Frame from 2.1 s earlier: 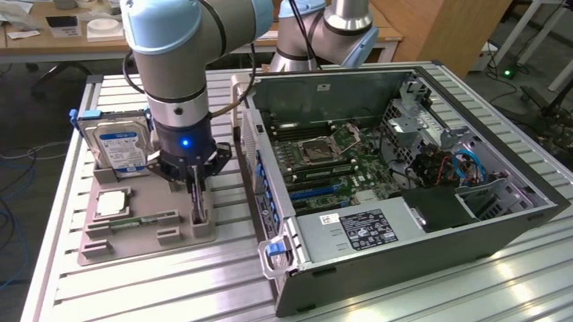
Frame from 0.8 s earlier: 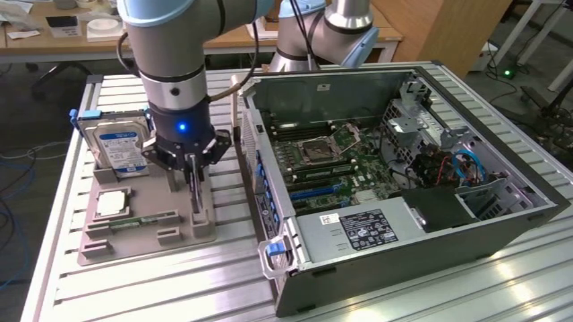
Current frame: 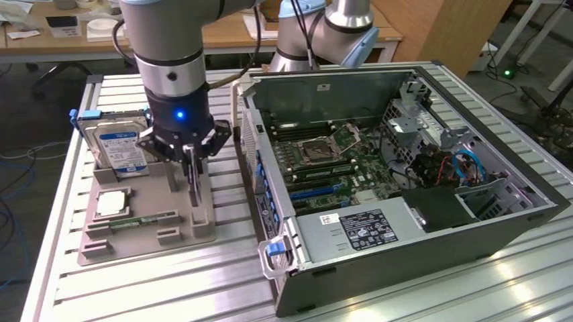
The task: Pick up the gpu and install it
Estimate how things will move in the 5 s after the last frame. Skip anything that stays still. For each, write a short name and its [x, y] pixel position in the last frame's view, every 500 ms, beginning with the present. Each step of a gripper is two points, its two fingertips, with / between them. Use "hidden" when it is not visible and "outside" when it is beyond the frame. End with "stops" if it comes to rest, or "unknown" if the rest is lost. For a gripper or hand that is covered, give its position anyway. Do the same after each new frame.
graphics card: [192, 174] [192, 168] [190, 162] [189, 155] [188, 148] [187, 139] [186, 130] [184, 121] [184, 113] [185, 110] [186, 106]
gripper: [198, 170]/[187, 171] [197, 165]/[186, 166] [197, 159]/[185, 161] [196, 153]/[184, 154] [194, 146]/[183, 147] [193, 139]/[181, 140] [192, 130]/[179, 132] [191, 123]/[178, 124] [190, 115]/[176, 116] [188, 107]/[175, 108] [190, 104]/[176, 105]

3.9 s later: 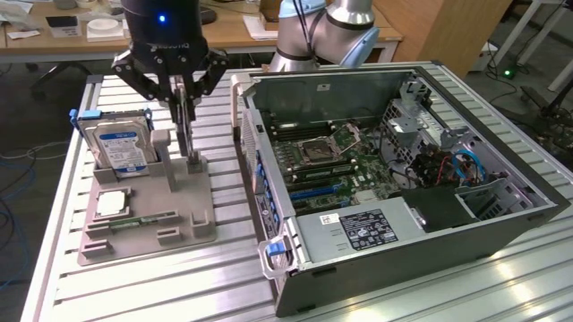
graphics card: [184, 114] [185, 110] [186, 107] [188, 104] [189, 100] [200, 99] [211, 99] [222, 98] [230, 97] [236, 97] [245, 96]
gripper: [190, 116]/[177, 117] [189, 108]/[175, 109] [189, 104]/[175, 105] [193, 104]/[179, 105] [198, 103]/[184, 104] [208, 103]/[195, 104] [219, 102]/[207, 103] [228, 102]/[216, 102] [232, 100]/[219, 101] [237, 99]/[224, 100] [248, 98]/[236, 99]

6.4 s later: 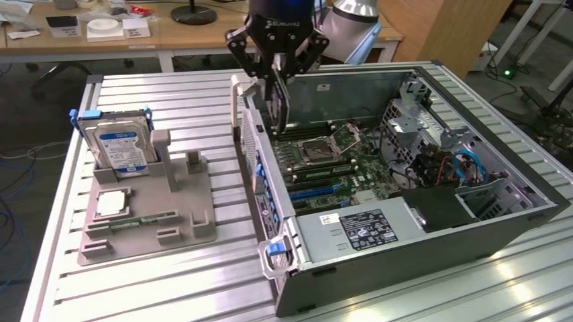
graphics card: [278, 94] [293, 93] [307, 93] [321, 93] [334, 92] [346, 91] [356, 90] [366, 90] [372, 89] stops
gripper: [279, 96]/[267, 97] [291, 95]/[280, 96] [305, 94]/[294, 95] [318, 93]/[308, 93] [331, 92]/[321, 92] [343, 91]/[332, 92] [353, 90]/[343, 91] [363, 89]/[354, 90] [373, 89]/[363, 89] stops

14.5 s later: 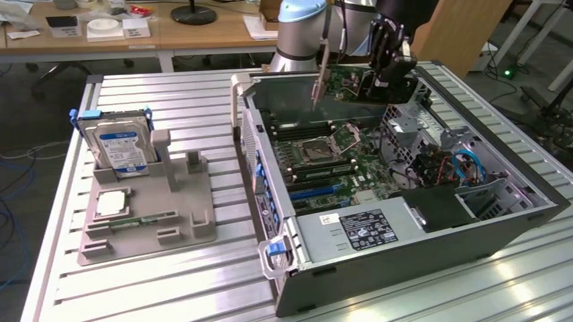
graphics card: [366, 82] [365, 85] [364, 88] [362, 95] [361, 100] [359, 102] [358, 105] [356, 108] [354, 111] [352, 115] [350, 118]
gripper: [370, 89]/[373, 96] [369, 90]/[372, 97] [367, 94]/[371, 100] [367, 100]/[371, 107] [366, 103]/[370, 110] [365, 105]/[369, 112] [360, 108]/[365, 115] [359, 110]/[363, 117] [358, 112]/[362, 119] [351, 115]/[355, 122] [352, 121]/[357, 128]

